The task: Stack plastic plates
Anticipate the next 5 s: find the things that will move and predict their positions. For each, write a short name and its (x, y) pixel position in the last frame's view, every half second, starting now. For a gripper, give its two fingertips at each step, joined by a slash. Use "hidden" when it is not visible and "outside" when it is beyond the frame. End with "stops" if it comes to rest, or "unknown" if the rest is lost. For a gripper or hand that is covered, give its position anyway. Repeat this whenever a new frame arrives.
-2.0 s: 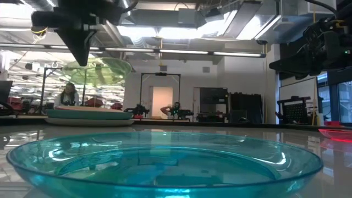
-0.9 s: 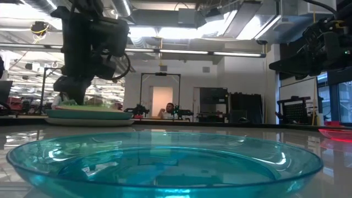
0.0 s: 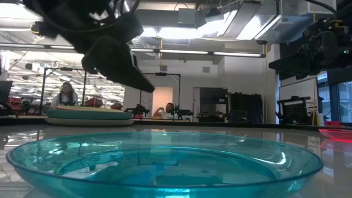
translucent pink plate: (341, 134) (341, 134) (341, 134) (341, 134) (341, 134) (336, 134) (279, 124) (222, 125) (204, 131) stops
robot's left gripper: (153, 91)/(152, 92) (150, 90)/(149, 91) (150, 84)/(148, 84) (151, 82)/(150, 82) (150, 81)/(148, 80) (148, 81)/(147, 79) (147, 80)/(145, 79) (147, 80)/(145, 79) (147, 79)/(145, 78) (181, 96)/(178, 97) (197, 126)/(196, 131)
robot's right gripper: (272, 66)/(272, 66) (264, 43)/(264, 43) (267, 19)/(267, 19) (316, 56)/(316, 56) outside outside (313, 114)/(313, 114) (233, 106)/(233, 105) (220, 100)/(213, 98) (246, 52)/(231, 59) (237, 59)/(226, 64)

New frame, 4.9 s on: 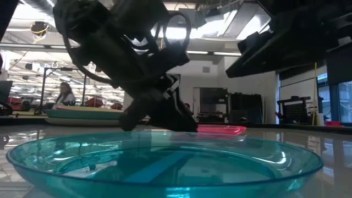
translucent pink plate: (204, 131) (208, 130) (202, 127) (164, 118) (125, 109) (87, 101) (88, 108) stops
robot's left gripper: (196, 127)/(196, 132) (196, 116)/(196, 122) (193, 134)/(192, 136) (183, 111)/(183, 111) (125, 90)/(125, 90) (98, 96)/(98, 96) (111, 97)/(113, 97) (130, 83)/(128, 78) (161, 106)/(159, 103) (165, 130)/(163, 125) (162, 147)/(159, 142)
robot's right gripper: (239, 60)/(227, 65) (237, 61)/(225, 65) (233, 62)/(223, 66) (231, 63)/(222, 66) (230, 67)/(222, 68) (226, 69)/(220, 70) stops

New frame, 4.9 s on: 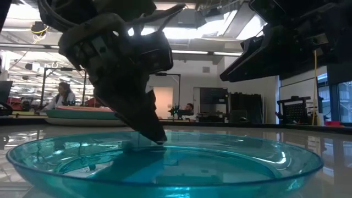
translucent blue plate: (165, 167) (137, 150) (123, 133) (120, 109) (117, 85) (97, 98) (93, 106) stops
robot's left gripper: (161, 142)/(159, 138) (162, 147)/(162, 146) (150, 111)/(150, 111) (128, 81)/(128, 81) (111, 68)/(111, 68) (90, 84)/(90, 84) (92, 88)/(96, 88) (126, 68)/(126, 62) (124, 61)/(121, 53) (133, 61)/(130, 53) (132, 62)/(130, 54)
robot's right gripper: (226, 70)/(220, 71) (225, 71)/(220, 71) (227, 74)/(222, 74) (228, 77)/(222, 76) (221, 82)/(218, 81) (222, 83)/(219, 83) (222, 83)/(219, 83) (219, 77)/(216, 76) (300, 66)/(284, 71) outside outside

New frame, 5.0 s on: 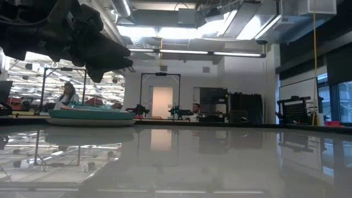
translucent orange plate: hidden hidden (339, 129) (283, 129) (227, 129) (204, 130) (204, 131) (181, 115) (143, 86) (109, 94) (90, 104)
robot's left gripper: (132, 62)/(130, 54) (132, 63)/(130, 54) (133, 63)/(131, 54) (133, 62)/(130, 53) (167, 60)/(165, 54) (186, 119)/(183, 123) (189, 133)/(186, 138) (185, 133)/(185, 133) (149, 76)/(149, 76) (107, 89)/(107, 89) (96, 103)/(96, 103)
robot's right gripper: outside outside outside (256, 99)/(256, 99) (219, 109)/(221, 110) (227, 96)/(228, 96) (225, 113)/(228, 109) (223, 99)/(225, 97) (237, 67)/(236, 66) (237, 68)/(236, 66) (234, 71)/(235, 70)

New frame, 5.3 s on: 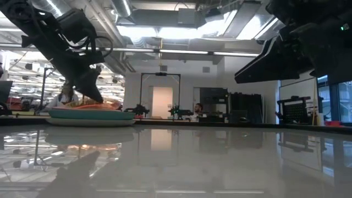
robot's left gripper: (102, 102)/(102, 102) (99, 109)/(99, 109) (108, 93)/(110, 94) (138, 54)/(138, 53) (132, 54)/(132, 54) (115, 51)/(115, 51) (108, 51)/(108, 51) (103, 54)/(103, 54) (97, 53)/(97, 53) (97, 56)/(97, 56) (97, 56)/(97, 56)
robot's right gripper: (235, 73)/(236, 71) (235, 73)/(236, 71) (236, 75)/(236, 74) (229, 66)/(229, 65) (242, 68)/(241, 69) (264, 65)/(264, 65) (274, 60)/(273, 60) stops

